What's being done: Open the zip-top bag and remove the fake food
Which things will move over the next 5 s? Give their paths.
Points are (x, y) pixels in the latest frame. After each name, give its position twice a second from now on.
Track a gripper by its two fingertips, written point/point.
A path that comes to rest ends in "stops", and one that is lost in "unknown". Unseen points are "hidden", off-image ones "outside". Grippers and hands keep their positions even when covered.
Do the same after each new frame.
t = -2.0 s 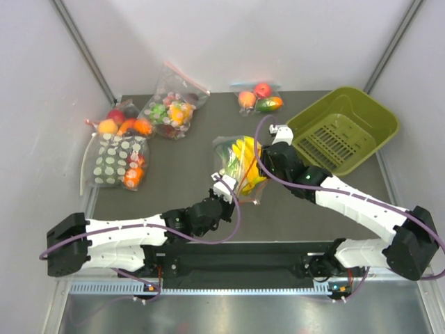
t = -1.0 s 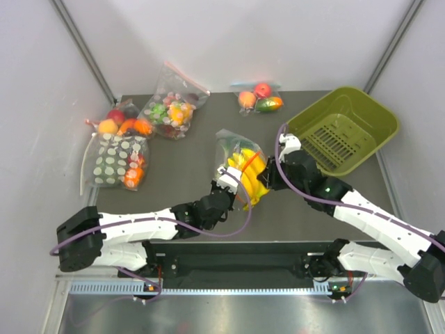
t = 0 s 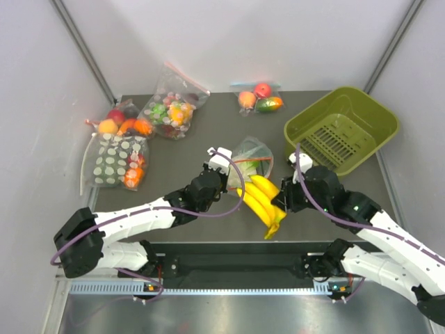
clear zip-top bag with orange seal: (250, 164) (248, 171) (248, 175) (249, 176) (249, 177) (250, 177) (250, 176) (250, 175) (247, 174) stops
yellow banana bunch: (263, 203) (280, 167) (320, 130) (336, 129) (342, 142) (348, 151) stops
white cauliflower with green leaves: (246, 167) (242, 174) stops
robot's left gripper: (226, 169)/(226, 169) (226, 174)/(226, 174) (227, 188)/(227, 188) (228, 189)/(228, 189) (228, 191)/(228, 191) (231, 189)/(231, 189) (233, 187)/(233, 187) (231, 183)/(231, 183) (228, 183)/(228, 183) stops
robot's right gripper: (273, 200)/(279, 198) (291, 158)/(299, 156) (339, 123)/(346, 125) (334, 131)/(349, 136) (336, 123)/(359, 129) (286, 136)/(309, 130) (238, 185)/(255, 168) (235, 208)/(249, 195) (236, 192)/(254, 183) (238, 179)/(253, 174) (233, 178)/(246, 172)

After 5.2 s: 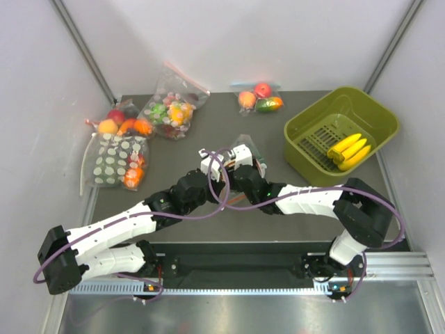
clear zip-top bag with orange seal: (243, 171) (241, 170) (237, 168) (232, 167) (236, 172) (244, 179) (247, 180) (247, 183) (245, 186) stops
white cauliflower with green leaves: (239, 173) (238, 173) (236, 172) (234, 171) (237, 174) (245, 181) (248, 183) (245, 187) (240, 188) (243, 182) (251, 171)
green onion: (250, 153) (243, 151) (230, 150) (222, 150) (229, 154) (244, 161) (254, 163) (260, 168) (260, 172) hidden hidden
robot's right gripper: (230, 176)/(244, 170) (224, 172)/(242, 164) (224, 171)/(245, 163) (221, 163)/(235, 158) (233, 168)/(236, 167) (248, 173)/(251, 171) (257, 176)/(260, 174) (253, 185)/(256, 183) (244, 186)/(246, 184) (248, 178)/(250, 176) (256, 168)/(260, 166)

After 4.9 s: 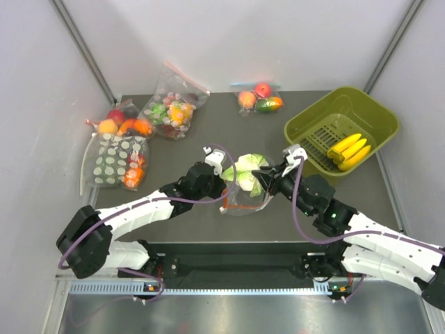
clear zip-top bag with orange seal: (248, 188) (246, 189) (242, 187) (241, 186) (240, 186) (239, 186) (239, 186) (238, 183) (232, 180) (225, 179) (224, 179)
yellow banana bunch: (349, 152) (349, 152) (349, 152) (354, 148) (361, 139) stops
white cauliflower with green leaves: (247, 173) (277, 159) (327, 133) (324, 158) (318, 156) stops
green onion: hidden (260, 174) (256, 173) (255, 173) (254, 173) (253, 173) (252, 171) (248, 169) (233, 168) (217, 169) (212, 172)
robot's left gripper: (225, 185)/(225, 185) (222, 185)/(222, 185) (216, 183)/(216, 183) (213, 184)/(213, 184) (213, 183)/(213, 183) (212, 184)/(212, 184) (212, 183)/(212, 183) (212, 183)/(212, 183) (219, 189)/(219, 189) (221, 189)/(229, 195) (199, 178)/(214, 181)
robot's right gripper: (254, 170)/(258, 168) (286, 156)/(290, 155) (335, 128)/(340, 128) (330, 133)/(356, 138) (299, 138)/(325, 134) (235, 191)/(251, 172) (221, 207)/(236, 192) (229, 197)/(246, 186) (229, 184)/(248, 177) (228, 178)/(247, 173) (230, 180)/(248, 175)

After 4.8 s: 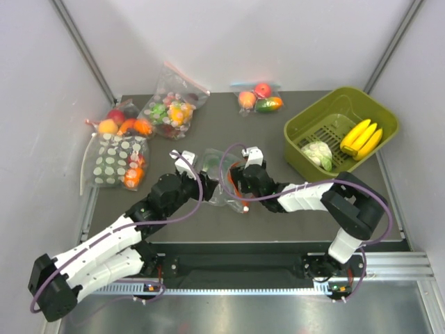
green onion: (212, 171) (211, 173) (211, 174) (210, 175) (210, 177) (209, 178) (207, 177) (207, 179) (210, 180) (212, 181) (215, 181)
robot's left gripper: (204, 176)/(218, 181) (192, 183)/(207, 185) (197, 185)/(202, 186) (203, 188)/(203, 188) (211, 191)/(211, 191) (209, 189)/(213, 190) (193, 185)/(203, 186) (195, 189)/(207, 189) (207, 193)/(209, 193) (212, 194)/(212, 194) (215, 196)/(215, 196)
robot's right gripper: (231, 180)/(250, 176) (229, 182)/(247, 177) (227, 184)/(245, 178) (222, 178)/(239, 171) (216, 181)/(232, 173) (216, 187)/(228, 180) (216, 186)/(229, 180) (215, 187)/(228, 180) (213, 188)/(223, 183) (213, 179)/(223, 174) (217, 169)/(233, 163)

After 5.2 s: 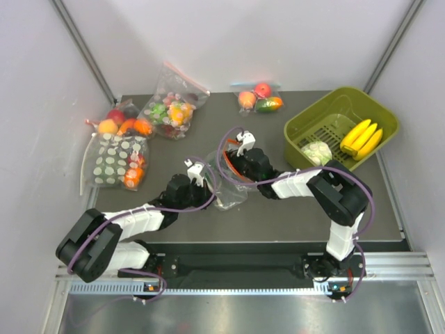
clear zip-top bag with orange seal: (229, 177) (230, 177) (230, 181) (231, 187) (231, 192) (229, 194) (233, 191) (230, 188) (229, 187) (223, 186) (221, 184)
green onion: (216, 181) (218, 181) (220, 183) (222, 187) (225, 190) (230, 194) (243, 195) (265, 178) (295, 153) (327, 134) (338, 128)
robot's left gripper: (216, 197)/(216, 197) (218, 199)/(218, 199) (210, 195)/(219, 198) (207, 190)/(216, 192) (206, 190)/(206, 190) (205, 187)/(205, 187) (205, 187)/(205, 187) (204, 186)/(204, 186) (200, 185)/(200, 185) (194, 184)/(194, 184) (192, 181)/(192, 181)
robot's right gripper: (215, 166)/(231, 160) (219, 163)/(222, 162) (228, 170)/(228, 170) (233, 174)/(234, 174) (242, 180)/(243, 180) (252, 187)/(252, 186) (265, 186)/(265, 185) (284, 161)/(285, 160) (309, 130)/(310, 129) (357, 106)/(358, 106) (367, 101)/(368, 101)

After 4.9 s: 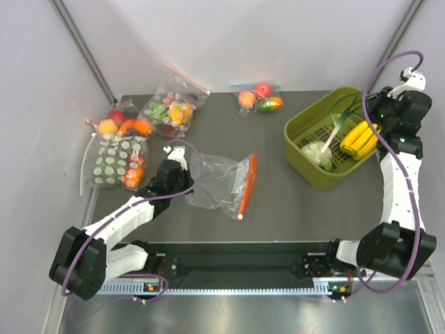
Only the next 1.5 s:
green onion: (338, 125) (340, 137) stops
robot's left gripper: (193, 181)/(193, 181) (191, 182)/(191, 182) (184, 178)/(198, 179) (174, 166)/(197, 166)
robot's right gripper: (364, 102)/(364, 102) (353, 98)/(376, 106) (344, 112)/(371, 117) (299, 151)/(323, 150)

